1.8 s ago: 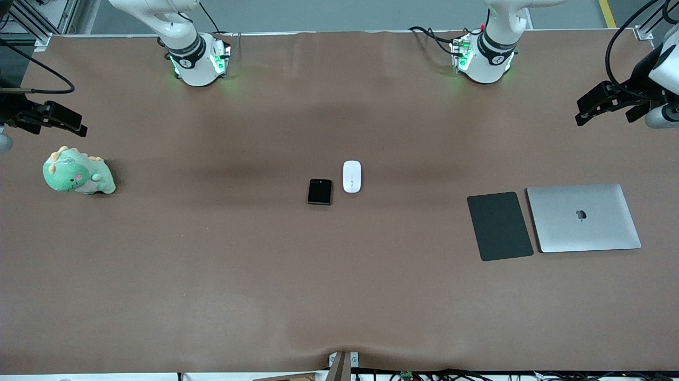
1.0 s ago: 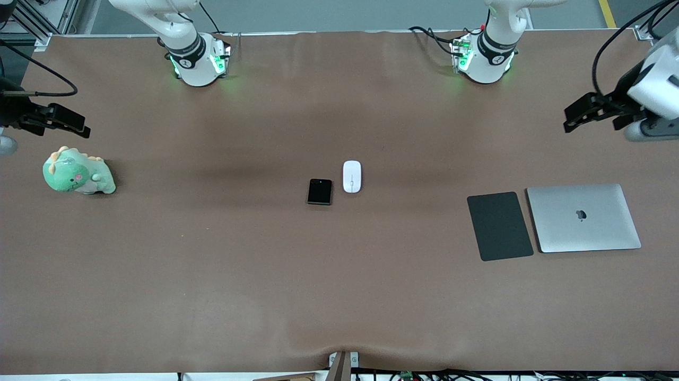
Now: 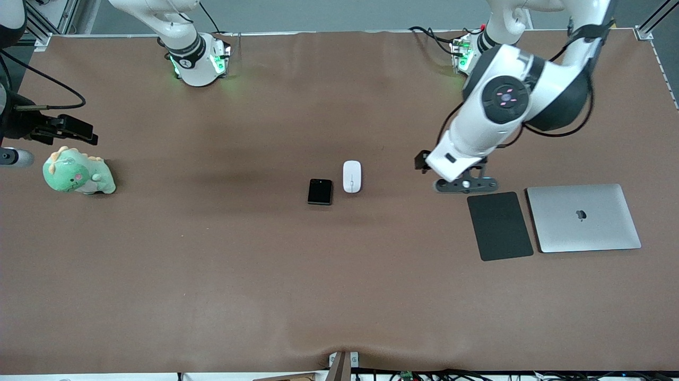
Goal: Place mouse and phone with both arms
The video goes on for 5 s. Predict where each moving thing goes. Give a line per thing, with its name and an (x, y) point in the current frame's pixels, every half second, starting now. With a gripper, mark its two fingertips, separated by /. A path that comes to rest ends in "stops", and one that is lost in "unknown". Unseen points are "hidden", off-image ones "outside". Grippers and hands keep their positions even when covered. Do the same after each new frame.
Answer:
white computer mouse: (352, 176) (352, 176) (352, 176) (352, 176) (352, 176) hidden hidden hidden (465, 232) (479, 233) (496, 234)
robot's left gripper: (423, 170)/(458, 170) (374, 172)/(405, 171) (346, 172)/(374, 171) (339, 173)/(365, 172) (340, 174)/(364, 172) (342, 176)/(360, 174) (346, 184)/(363, 182) (369, 206)/(387, 203) (434, 230)/(454, 228) (477, 237)/(496, 235) (488, 234)/(507, 231)
robot's right gripper: (55, 141)/(96, 141) (59, 145)/(99, 144) (78, 159)/(115, 159) (94, 180)/(130, 179) (122, 190)/(158, 186) (166, 194)/(200, 192) (204, 189)/(237, 188) (246, 190)/(277, 189) (273, 193)/(302, 193) (293, 196)/(320, 196) (301, 193)/(328, 194)

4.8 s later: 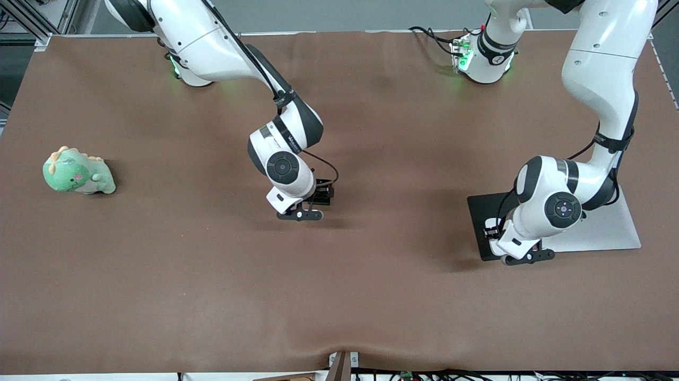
small black phone: (319, 192) (319, 192) (319, 192) (314, 193) (288, 196) (254, 192) (216, 192) (190, 191) (164, 190) (152, 188) (158, 188)
robot's left gripper: (487, 237)/(505, 233) (494, 232)/(512, 229) (491, 230)/(508, 227) (488, 229)/(512, 226) (491, 234)/(520, 230) (530, 236)/(565, 230) (574, 204)/(619, 198) (587, 158)/(636, 154) (578, 136)/(627, 135) (576, 131)/(624, 130) (576, 132)/(624, 130)
robot's right gripper: (298, 195)/(325, 195) (306, 191)/(332, 192) (311, 191)/(333, 192) (303, 190)/(326, 191) (275, 194)/(298, 197) (241, 188)/(264, 192) (205, 190)/(228, 193) (181, 189)/(204, 192) (154, 189)/(176, 191) (141, 187)/(162, 189) (149, 187)/(169, 189)

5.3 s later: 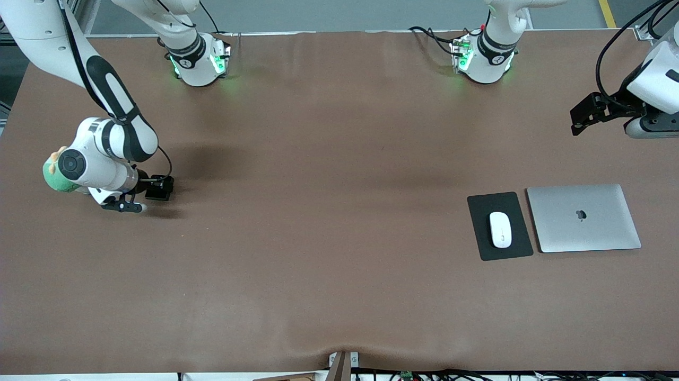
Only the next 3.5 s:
robot's right gripper: (148, 186)/(170, 188) (136, 194)/(163, 196) (118, 219)/(149, 219) (100, 216)/(137, 213) (71, 183)/(112, 182) (43, 130)/(89, 128) (54, 118)/(98, 117) (51, 124)/(95, 122)

